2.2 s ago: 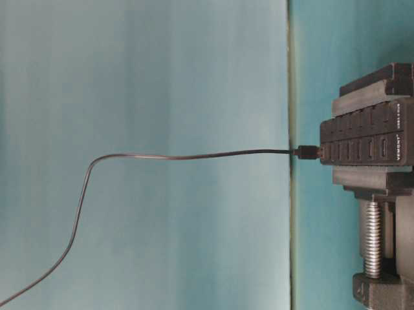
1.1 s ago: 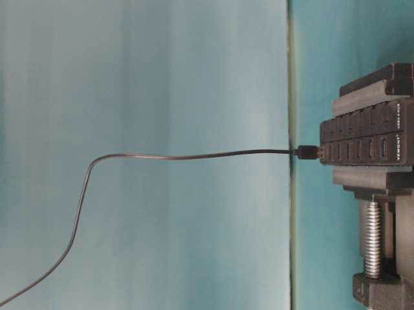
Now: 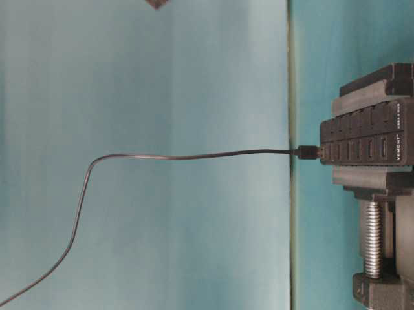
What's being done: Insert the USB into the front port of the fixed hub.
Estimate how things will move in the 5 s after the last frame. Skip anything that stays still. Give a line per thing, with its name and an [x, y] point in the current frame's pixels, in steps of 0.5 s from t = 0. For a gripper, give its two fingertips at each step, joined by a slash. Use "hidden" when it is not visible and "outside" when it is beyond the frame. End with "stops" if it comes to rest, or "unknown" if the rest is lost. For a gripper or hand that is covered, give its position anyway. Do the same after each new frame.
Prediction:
black robot gripper: [160, 6]/[162, 4] [200, 40]/[203, 37] [234, 74]/[236, 70] [257, 103]/[260, 100] [274, 123]/[276, 120] [275, 138]/[278, 135] [297, 139]/[299, 137] [306, 143]/[307, 139] [304, 156]/[306, 151] [305, 159]/[306, 154] [302, 160]/[304, 155]

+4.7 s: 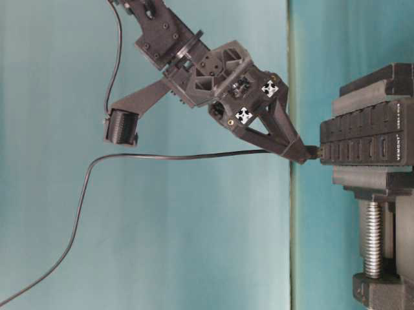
black USB plug: [310, 152] [309, 152] [310, 152] [308, 155] [297, 157] [285, 156] [280, 154] [282, 151] [290, 146] [306, 147] [332, 154]
black robot gripper: [305, 160]/[307, 154] [299, 160]/[302, 155] [302, 159]/[305, 154] [298, 164]/[301, 159] [286, 166]/[289, 162] [272, 166]/[276, 161] [266, 164]/[270, 160] [268, 161]/[272, 157] [275, 158]/[279, 153] [291, 160]/[295, 154] [317, 166]/[322, 160]

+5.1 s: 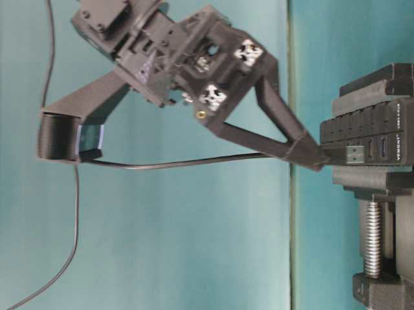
black USB plug: [337, 155] [344, 154] [351, 152] [354, 150] [357, 149] [358, 149] [360, 150] [360, 152] [363, 150] [364, 149] [369, 148]
black robot gripper: [322, 167]/[327, 161] [329, 166]/[334, 160] [336, 164]/[341, 159] [340, 163]/[345, 157] [341, 161]/[347, 156] [343, 162]/[348, 156] [345, 162]/[350, 156] [346, 167]/[351, 161] [349, 161]/[353, 156] [351, 161]/[355, 156] [356, 160]/[361, 154]

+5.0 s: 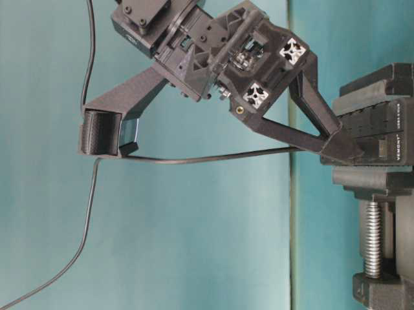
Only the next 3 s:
black robot gripper: [356, 160]/[361, 154] [360, 161]/[364, 155] [363, 162]/[367, 156] [365, 162]/[370, 156] [382, 157]/[378, 151] [397, 158]/[381, 149] [389, 157]/[372, 147]

